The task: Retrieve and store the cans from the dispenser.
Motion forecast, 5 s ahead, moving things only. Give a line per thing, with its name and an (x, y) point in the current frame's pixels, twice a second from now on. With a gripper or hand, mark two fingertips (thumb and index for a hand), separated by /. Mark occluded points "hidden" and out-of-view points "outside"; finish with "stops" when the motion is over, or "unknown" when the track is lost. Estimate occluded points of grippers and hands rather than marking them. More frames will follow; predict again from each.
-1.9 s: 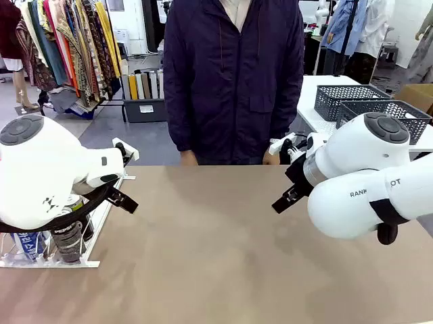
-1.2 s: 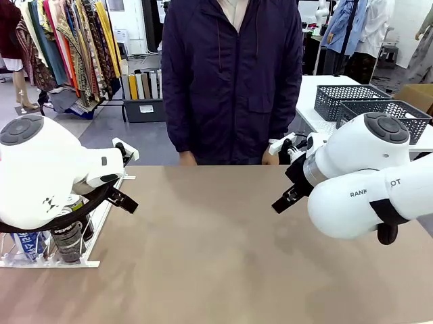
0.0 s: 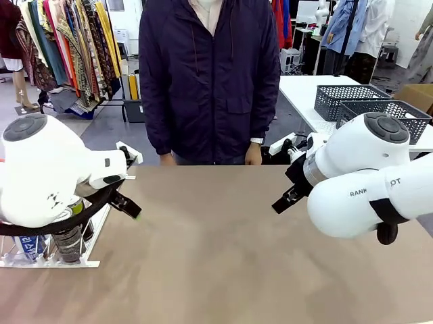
gray perforated plastic basket: (382, 122) (382, 122) (382, 122) (382, 122) (370, 145) (356, 173) (341, 200) (343, 203) (346, 205) (348, 208) (348, 208)
hand on the left: (177, 173)/(172, 182) (177, 175)/(172, 183) (206, 177)/(202, 185) (313, 141)/(315, 151) (323, 139)/(324, 152) (308, 145)/(307, 162) (294, 152)/(290, 171) (257, 162)/(253, 177) (221, 171)/(216, 183) (184, 181)/(179, 188) (184, 181)/(179, 188)
hand on the right: (246, 163)/(251, 169) (246, 163)/(252, 167) (276, 161)/(281, 163) (308, 127)/(314, 129) (319, 129)/(327, 132) (324, 139)/(336, 145) (329, 150)/(344, 157) (307, 157)/(319, 164) (286, 163)/(293, 171) (264, 170)/(268, 178) (265, 170)/(269, 178)
robot's left gripper: (139, 218)/(117, 204) (119, 177)/(103, 186) outside outside outside outside (3, 190)/outside (4, 196)/outside (20, 208)/outside (30, 223)/outside (36, 222)/outside
robot's right gripper: (297, 196)/(275, 212) (297, 192)/(283, 187) (416, 141)/outside outside outside stops

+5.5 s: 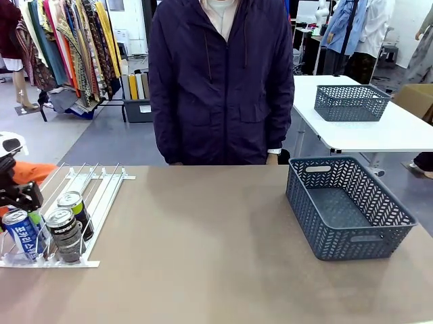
blue Pocari Sweat can: (24, 235) (26, 235) (19, 226) (12, 212) (5, 199) (51, 190) (175, 188) (190, 210) (205, 231) stops
blue Pocari Sweat can: (28, 219) (28, 219) (28, 220) (24, 227) (20, 233) (18, 237) stops
hand on the left: (184, 181)/(179, 188) (193, 180)/(187, 188) (210, 177)/(205, 185) (212, 175)/(207, 183) (215, 173)/(209, 182) (215, 172)/(210, 181) (214, 172)/(208, 181) (213, 172)/(208, 181) (213, 172)/(208, 181) (212, 171)/(208, 180) (244, 151)/(241, 157)
hand on the right: (266, 171)/(270, 178) (269, 169)/(273, 177) (277, 167)/(281, 176) stops
robot's left gripper: (37, 221)/(3, 229) (34, 224)/(9, 229) (26, 213)/(0, 217) outside outside (21, 151)/outside (184, 183)/(165, 177) (217, 235)/(199, 225) (214, 228)/(197, 219) (220, 220)/(193, 207) (129, 156)/(102, 155)

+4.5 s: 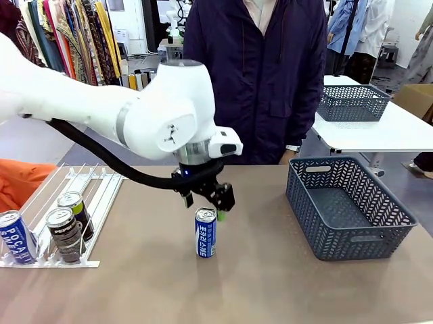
blue Pocari Sweat can: (206, 233) (206, 233) (206, 233) (273, 191) (324, 174) (340, 184) stops
hand on the left: (212, 171)/(208, 180) (244, 151)/(241, 157) (221, 205)/(208, 213) (273, 169)/(277, 166) (317, 158)/(334, 153) (329, 156)/(342, 155) (251, 159)/(248, 163) (224, 163)/(219, 171) (218, 166)/(213, 174) (213, 168)/(207, 176) (207, 170)/(202, 178)
hand on the right: (279, 165)/(283, 173) (279, 166)/(283, 174) (279, 163)/(283, 170) (282, 161)/(286, 169) (287, 160)/(291, 167) (293, 160)/(297, 167) (299, 166)/(303, 173) (301, 167)/(305, 175) (295, 167)/(299, 175) (288, 167)/(292, 175) (280, 167)/(284, 175)
robot's left gripper: (220, 220)/(193, 207) (129, 156)/(102, 155) outside outside outside outside (2, 182)/outside (4, 201)/outside (8, 205)/outside (20, 219)/outside (33, 228)/outside

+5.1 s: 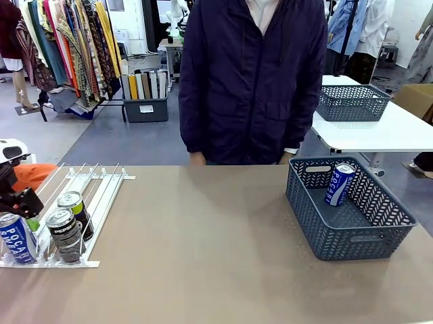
blue Pocari Sweat can: (18, 237) (18, 237) (18, 237) (13, 225) (3, 193) (2, 171) (5, 168) (131, 162) (220, 202) (216, 221) (214, 224)
robot's left gripper: (34, 229)/outside (33, 230)/outside (25, 231)/(1, 234) (22, 225)/outside outside outside outside (154, 159)/(135, 156) (228, 207)/(211, 198) (224, 220)/(208, 211) (225, 219)/(204, 207)

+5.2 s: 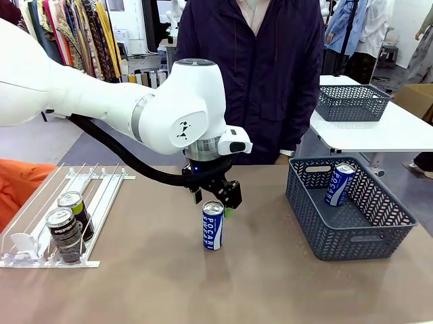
blue Pocari Sweat can: (213, 225) (213, 225) (213, 225) (244, 200) (299, 171) (313, 185) stops
hand on the left: (204, 172)/(198, 180) (215, 174)/(211, 182) (224, 182)/(221, 191) (245, 178)/(253, 182) (294, 154)/(311, 148) (294, 169)/(306, 172) (241, 167)/(240, 174) (221, 168)/(216, 176) (225, 170)/(219, 178) (250, 160)/(246, 168) (286, 157)/(285, 171)
hand on the right: (274, 169)/(278, 177) (274, 169)/(278, 177) (275, 169)/(279, 176) (276, 164)/(280, 171) (281, 161)/(285, 168) (289, 162)/(293, 169) (297, 164)/(301, 172) (302, 165)/(306, 173) (306, 166)/(310, 173) (317, 157)/(324, 164) (342, 156)/(354, 158)
robot's left gripper: (227, 216)/(201, 203) (220, 191)/(190, 181) (128, 158)/(108, 166) outside outside outside outside (53, 203)/(10, 206) (58, 203)/(15, 205) (72, 209)/(32, 208) (84, 223)/(46, 221)

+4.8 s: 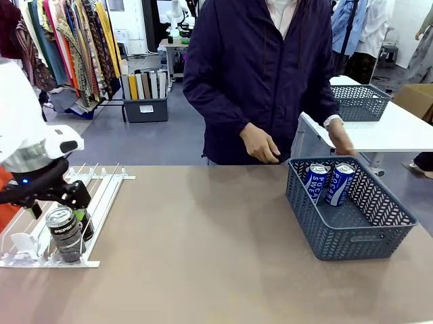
blue Pocari Sweat can: (340, 184) (340, 183) (350, 146) (357, 128) (360, 123) (363, 119) stops
blue Pocari Sweat can: (313, 185) (315, 184) (341, 151) (355, 134) (362, 128) (367, 124) stops
black and silver can: (66, 235) (66, 235) (66, 235) (59, 232) (48, 226) (34, 218) (13, 206) (28, 205) (83, 184) (134, 208) (185, 231)
black and lime Pepsi can: (76, 216) (76, 216) (76, 216) (74, 220) (70, 227) (67, 233) stops
gray perforated plastic basket: (348, 208) (350, 207) (369, 159) (379, 136) (382, 129) (384, 124) stops
hand on the left: (279, 154)/(277, 162) (296, 162)/(296, 186) (333, 140)/(339, 154) (336, 133)/(343, 143) (317, 136)/(320, 146) (286, 144)/(285, 154) (222, 165)/(217, 173) (219, 163)/(216, 168) (228, 163)/(223, 172) (264, 137)/(263, 145) (300, 111)/(303, 119)
hand on the right: (339, 153)/(352, 158) (347, 161)/(358, 159) (340, 130)/(347, 126) (329, 120)/(336, 118) (317, 126)/(324, 128) (303, 137)/(311, 143) (291, 165)/(297, 172) (293, 165)/(298, 171) (297, 159)/(302, 164) (303, 131)/(308, 132) (309, 104)/(314, 100)
robot's left gripper: (79, 218)/(41, 215) (85, 230)/(48, 229) (83, 227)/(46, 228) (80, 230)/(55, 231) (79, 229)/(54, 229) (42, 210)/(12, 213) (2, 184)/outside (13, 193)/outside (119, 171)/(90, 174) (225, 228)/(201, 222) (226, 242)/(203, 234)

